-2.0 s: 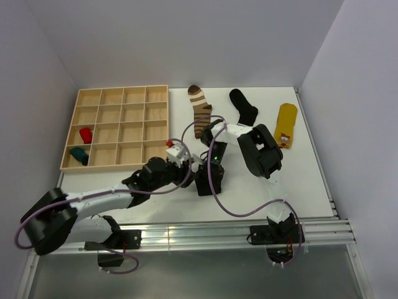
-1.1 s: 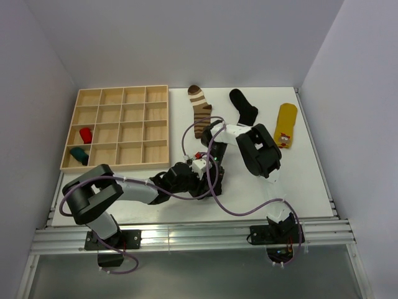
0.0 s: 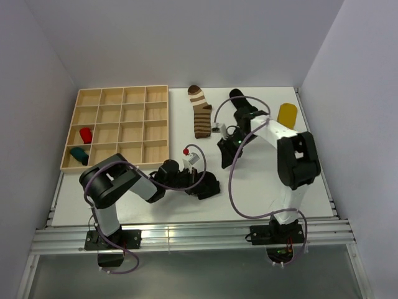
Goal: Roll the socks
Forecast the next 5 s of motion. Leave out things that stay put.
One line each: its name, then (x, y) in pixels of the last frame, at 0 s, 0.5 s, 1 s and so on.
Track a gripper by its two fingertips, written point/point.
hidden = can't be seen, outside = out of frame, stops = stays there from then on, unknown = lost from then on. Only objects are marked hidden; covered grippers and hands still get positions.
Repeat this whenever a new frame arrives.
plain black sock: (207, 186) (207, 186) (208, 187) (208, 188) (208, 188) (212, 186) (216, 184) stops
robot's left gripper: (209, 190)/(209, 190) (209, 189)/(209, 189) (208, 191)/(208, 191) (208, 192)/(208, 192) (202, 182)/(205, 181) (188, 165)/(191, 164) (193, 171)/(199, 173) (210, 180)/(217, 187) (213, 187)/(218, 194) (219, 191)/(219, 191) (215, 187)/(215, 187)
robot's right gripper: (222, 168)/(224, 164) (225, 183)/(227, 173) (216, 197)/(215, 185) (213, 196)/(212, 190) (212, 194)/(212, 191) (218, 191)/(218, 189) (220, 190)/(220, 189) (221, 192)/(222, 192) (222, 192)/(222, 192) (223, 193)/(225, 190) (227, 176)/(229, 171)

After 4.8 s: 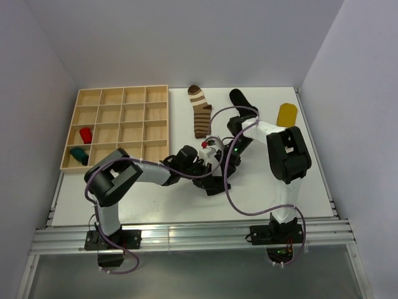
robot's left gripper: (216, 188)/(216, 188) (212, 187)/(213, 187) (208, 190)/(208, 190) (208, 190)/(208, 190) (208, 191)/(208, 191) (204, 185)/(207, 184) (190, 166)/(194, 164) (182, 162)/(189, 163) (199, 176)/(206, 183) (207, 185)/(213, 195) (210, 188)/(214, 200)
robot's right gripper: (224, 180)/(226, 175) (235, 172)/(238, 166) (225, 187)/(226, 176) (218, 198)/(216, 184) (213, 195)/(212, 188) (211, 191)/(211, 188) (212, 189)/(212, 187) (213, 187)/(213, 186) (215, 190)/(215, 189) (216, 192)/(217, 191) (218, 193)/(218, 192)

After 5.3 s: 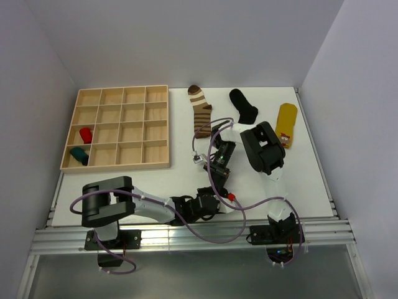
plain black sock: (213, 191) (215, 193) (215, 191) (215, 185) (198, 172) (146, 148) (130, 151) (121, 154) (117, 156) (113, 156) (112, 156)
robot's left gripper: (213, 188)/(216, 200) (215, 192)/(216, 196) (218, 193)/(219, 195) (217, 189)/(218, 192) (201, 162)/(203, 163) (130, 141)/(133, 140) (87, 156)/(90, 155) (96, 161)/(99, 161) (103, 158)/(105, 158) (106, 157)/(109, 157) (111, 157)/(114, 156)
robot's right gripper: (218, 193)/(219, 192) (220, 194)/(221, 194) (222, 192)/(223, 191) (228, 167)/(231, 164) (234, 154)/(238, 151) (233, 139)/(237, 136) (227, 142)/(230, 138) (227, 149)/(230, 146) (229, 154)/(233, 150) stops

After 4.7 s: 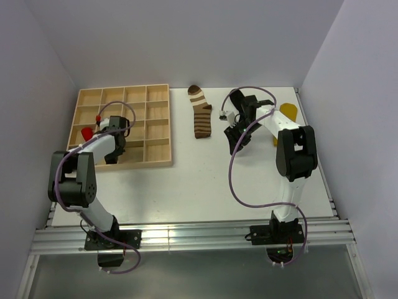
plain black sock: (112, 156) (112, 156) (110, 155) (107, 154) stops
black sock with white stripes: (244, 113) (244, 113) (244, 113) (244, 113) (244, 113) (244, 114) (243, 134) (239, 154) stops
robot's left gripper: (110, 157)/(112, 156) (111, 157)/(113, 156) (105, 161)/(114, 154) (99, 150)/(110, 143) (115, 130)/(127, 124) (154, 125)/(166, 122) (165, 127)/(176, 125) (173, 131)/(184, 130) (164, 123)/(176, 121) (159, 116)/(171, 113) (163, 117)/(174, 114)
robot's right gripper: (231, 154)/(235, 150) (231, 154)/(234, 151) (231, 154)/(235, 150) (231, 152)/(235, 148) (244, 114)/(246, 113) (246, 127)/(247, 126) (245, 148)/(246, 147) (238, 166)/(241, 164) (238, 168)/(242, 162) (234, 176)/(238, 167) (233, 179)/(237, 170)

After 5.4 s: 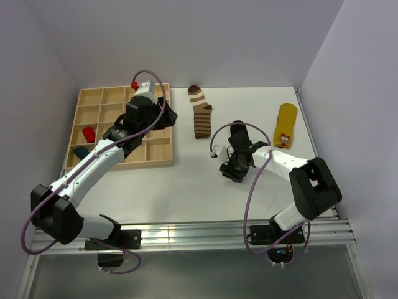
black sock with white stripes: (239, 151) (238, 152) (238, 153) (239, 158) stops
robot's left gripper: (164, 117)/(176, 115) (165, 118)/(177, 116) (175, 127)/(178, 126) (209, 146)/(210, 147) (228, 164)/(230, 166) (214, 148)/(214, 148) (185, 119)/(186, 119) (186, 123)/(186, 123) (187, 125)/(187, 125) (189, 127)/(189, 127) (216, 153)/(220, 155)
robot's right gripper: (233, 180)/(237, 172) (235, 180)/(237, 174) (236, 178)/(237, 176) (240, 182)/(241, 181) (241, 181)/(243, 180) (243, 180)/(246, 175) (238, 184)/(241, 179) (237, 187)/(240, 182) (237, 188)/(239, 183) (236, 188)/(237, 188) (238, 184)/(239, 184)

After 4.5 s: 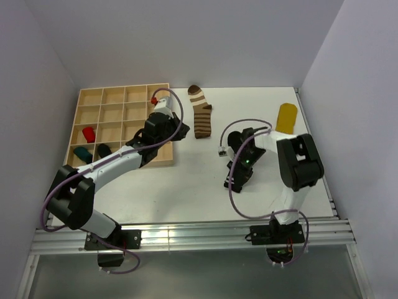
black sock with white stripes: (238, 161) (239, 160) (239, 160) (239, 160) (239, 160) (239, 159) (236, 158) (229, 159) (227, 161) stops
robot's left gripper: (189, 127)/(189, 127) (216, 153)/(220, 155) (229, 174)/(232, 180) (235, 177)/(237, 183) (236, 180)/(238, 186) (236, 181)/(236, 182) (234, 180)/(234, 180) (229, 183)/(229, 183) (229, 186)/(229, 186) stops
robot's right gripper: (236, 188)/(237, 188) (238, 184)/(239, 184) (238, 185)/(239, 185) (239, 185)/(239, 185) (239, 183)/(240, 183) (239, 183)/(240, 183) (241, 172)/(244, 171) (245, 167)/(249, 164) (241, 178)/(244, 173) (231, 193)/(232, 185) (231, 194)/(232, 185)

